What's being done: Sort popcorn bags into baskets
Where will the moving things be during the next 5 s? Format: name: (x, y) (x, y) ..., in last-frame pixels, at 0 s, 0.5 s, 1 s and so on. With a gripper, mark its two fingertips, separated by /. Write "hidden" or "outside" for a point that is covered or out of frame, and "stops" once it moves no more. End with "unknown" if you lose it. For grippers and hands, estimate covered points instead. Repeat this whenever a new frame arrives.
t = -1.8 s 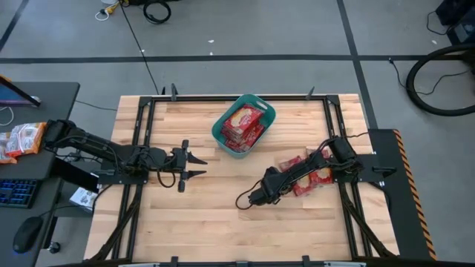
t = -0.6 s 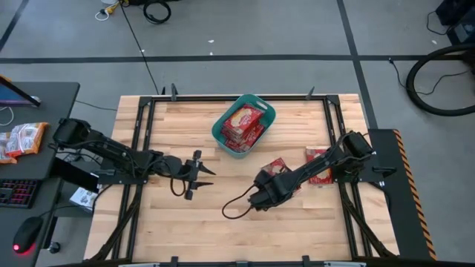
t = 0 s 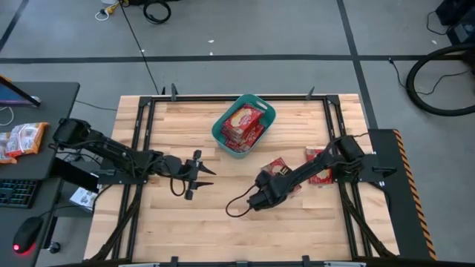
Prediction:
red popcorn bag: (281, 177) (279, 177) (272, 176) (264, 175) (256, 164) (247, 145) (242, 130) (240, 123) (239, 119) stops
robot's right gripper: (272, 188)/(278, 181) (275, 188)/(277, 185) (271, 189)/(271, 189) (263, 185)/(263, 185) (264, 168)/(264, 168) (256, 140)/(256, 140) (249, 126)/(249, 125) (246, 121)/(246, 120) (249, 121)/(245, 114) (259, 139)/(260, 130) (289, 161)/(294, 154)

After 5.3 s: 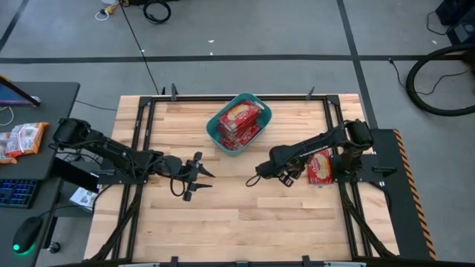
red popcorn bag: (319, 166) (319, 166) (320, 166) (303, 167) (281, 168) (260, 142) (252, 125) (239, 118) (233, 116) stops
robot's left gripper: (215, 178)/(213, 187) (215, 178)/(213, 187) (215, 178)/(213, 187) (215, 178)/(213, 187) (217, 178)/(215, 187) (220, 178)/(218, 187) (220, 178)/(218, 187) (219, 178)/(217, 187) (219, 178)/(217, 187) (217, 176)/(215, 185) (203, 164)/(202, 174)
robot's right gripper: (301, 170)/(306, 164) (305, 175)/(312, 169) (309, 174)/(315, 169) (308, 171)/(309, 171) (279, 177)/(279, 177) (268, 158)/(269, 158) (258, 136)/(257, 135) (245, 119)/(245, 118) (251, 113)/(249, 110) (255, 127)/(254, 122) (263, 132)/(263, 129)

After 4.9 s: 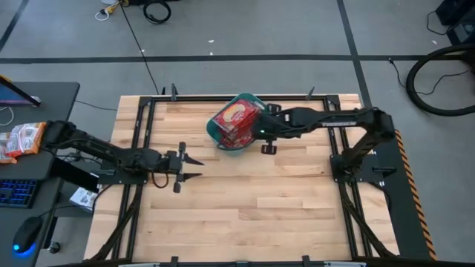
robot's left gripper: (205, 165)/(204, 175) (196, 155)/(195, 164) (192, 149)/(192, 158) (187, 143)/(188, 152) (183, 141)/(184, 147) (181, 142)/(182, 144) stops
robot's right gripper: (261, 131)/(262, 128) (271, 139)/(272, 138) (285, 141)/(286, 140) (293, 142)/(293, 142) (296, 142)/(296, 141) stops

